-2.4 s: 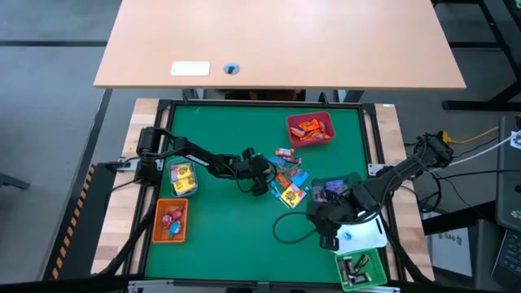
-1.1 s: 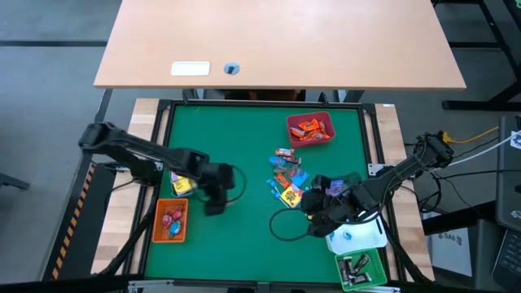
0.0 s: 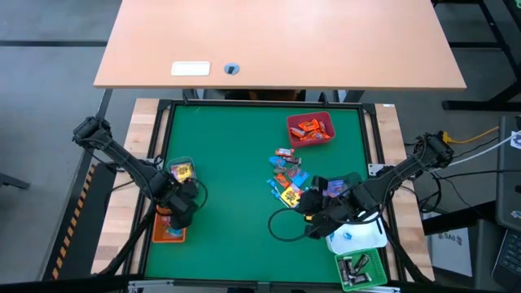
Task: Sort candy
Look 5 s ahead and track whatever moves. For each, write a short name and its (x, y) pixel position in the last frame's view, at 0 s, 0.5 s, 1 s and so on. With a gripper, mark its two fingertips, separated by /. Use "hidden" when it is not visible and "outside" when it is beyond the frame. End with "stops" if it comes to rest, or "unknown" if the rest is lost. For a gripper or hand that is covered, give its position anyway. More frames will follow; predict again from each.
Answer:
yellow candy packet: (292, 195) (292, 195) (292, 195) hidden hidden hidden hidden hidden hidden hidden (252, 203)
robot's left gripper: (177, 203)/(180, 212) (219, 202)/(220, 211) (220, 203)/(221, 212) (220, 203)/(221, 212) (220, 203)/(221, 212) (221, 200)/(222, 210) (223, 201)/(223, 210) (232, 202)/(230, 212) (244, 203)/(241, 212) (248, 200)/(246, 210) (247, 207)/(247, 208)
robot's right gripper: (295, 210)/(297, 202) (282, 208)/(284, 200) (281, 208)/(283, 201) (289, 200)/(291, 193) (289, 202)/(291, 196) (290, 199)/(290, 199) (285, 199)/(285, 199) (265, 199)/(265, 199) (254, 205)/(254, 204) stops

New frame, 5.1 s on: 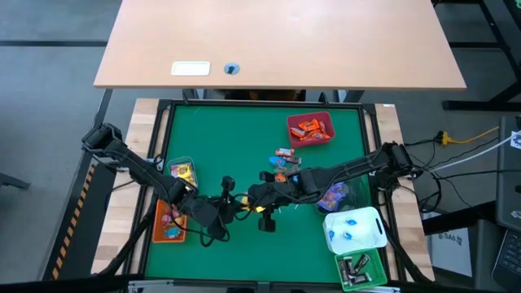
yellow candy packet: (252, 203) (230, 196) (208, 189) (186, 181) (186, 181) (186, 181) (186, 181) (186, 181) (186, 181) (186, 179) hidden
robot's left gripper: (247, 207)/(247, 208) (236, 203)/(236, 203) (182, 177)/(182, 177) (181, 172)/(181, 173) (182, 170)/(183, 176) (186, 172)/(188, 180) (186, 172)/(188, 180) (186, 172)/(188, 180) (186, 172)/(188, 180) (190, 173)/(192, 181) (204, 177)/(206, 185)
robot's right gripper: (250, 206)/(250, 205) (250, 209)/(251, 200) (253, 209)/(255, 199) (254, 209)/(256, 199) (257, 209)/(258, 199) (269, 206)/(271, 197) (279, 197)/(283, 188) (279, 195)/(282, 187) (282, 194)/(285, 187) (282, 195)/(282, 194) (285, 198)/(285, 198)

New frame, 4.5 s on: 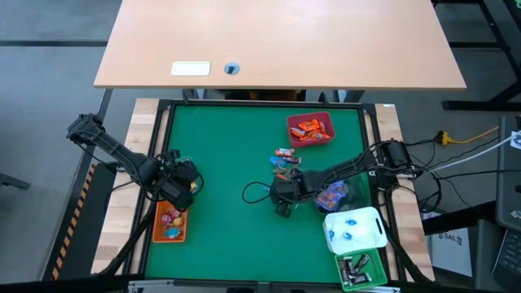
blue lollipop: (272, 189) hidden hidden hidden hidden hidden hidden (352, 230) stops
robot's left gripper: (190, 173)/(192, 181) (204, 177)/(206, 185) (222, 182)/(223, 191) (233, 188)/(233, 197) (244, 191)/(244, 199) (247, 191)/(248, 200) stops
robot's right gripper: (282, 195)/(282, 194) (285, 198)/(285, 198) (303, 216)/(303, 215) (334, 227)/(334, 227) (349, 242)/(349, 242) (357, 239)/(358, 237) (350, 237)/(352, 225) (321, 189)/(324, 179) (284, 163)/(289, 153) (272, 165)/(277, 156) (274, 168)/(278, 160)

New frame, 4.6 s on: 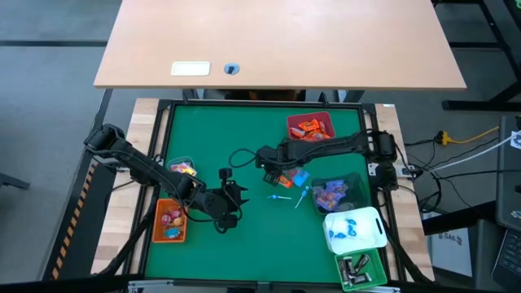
robot's left gripper: (248, 191)/(249, 199) (248, 191)/(249, 199) (248, 191)/(249, 199) (249, 191)/(249, 199) (249, 191)/(249, 199) (249, 191)/(249, 199) (249, 191)/(249, 199) (249, 191)/(249, 199) (260, 185)/(261, 194) (261, 181)/(263, 190) (243, 166)/(244, 175)
robot's right gripper: (273, 166)/(277, 157) (274, 168)/(277, 161) (275, 164)/(275, 164) (284, 171)/(284, 171) (303, 177)/(303, 177) (330, 194)/(330, 193) (333, 199)/(334, 198) (333, 204)/(335, 194) (334, 205)/(335, 196) (315, 207)/(317, 197) (293, 205)/(295, 195)

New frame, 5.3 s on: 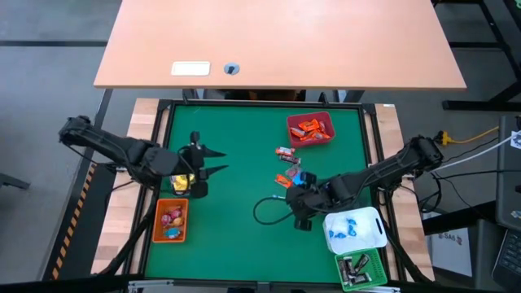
blue lollipop: (278, 197) (278, 197) (278, 197) (278, 197) (278, 197) (278, 197) (276, 198) (271, 202) (268, 204) hidden hidden
robot's left gripper: (227, 157)/(228, 166) (212, 156)/(213, 165) (205, 158)/(206, 166) (201, 155)/(203, 162) (201, 155)/(203, 162) (201, 155)/(203, 162) (202, 157)/(204, 164) (203, 160)/(204, 168) (205, 152)/(207, 160) (206, 148)/(208, 156) (209, 162)/(209, 170)
robot's right gripper: (291, 207)/(292, 197) (285, 200)/(287, 191) (282, 200)/(285, 192) (286, 200)/(289, 192) (280, 203)/(283, 195) (282, 202)/(284, 195) (283, 201)/(283, 200) (276, 204)/(277, 204) (279, 207)/(279, 207) (321, 225)/(321, 225) (354, 233)/(355, 233)

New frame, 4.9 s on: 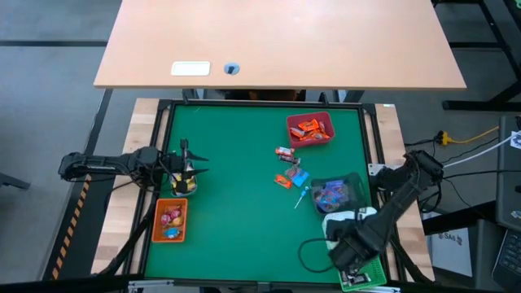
robot's right gripper: (348, 230)/(348, 230) (361, 236)/(361, 235) (358, 240)/(360, 232) (320, 200)/(321, 193) (283, 181)/(285, 174) (281, 183)/(283, 176) (281, 185)/(283, 179) (281, 183)/(282, 182) (281, 178)/(281, 176) (301, 140)/(301, 138) (307, 128)/(309, 122)

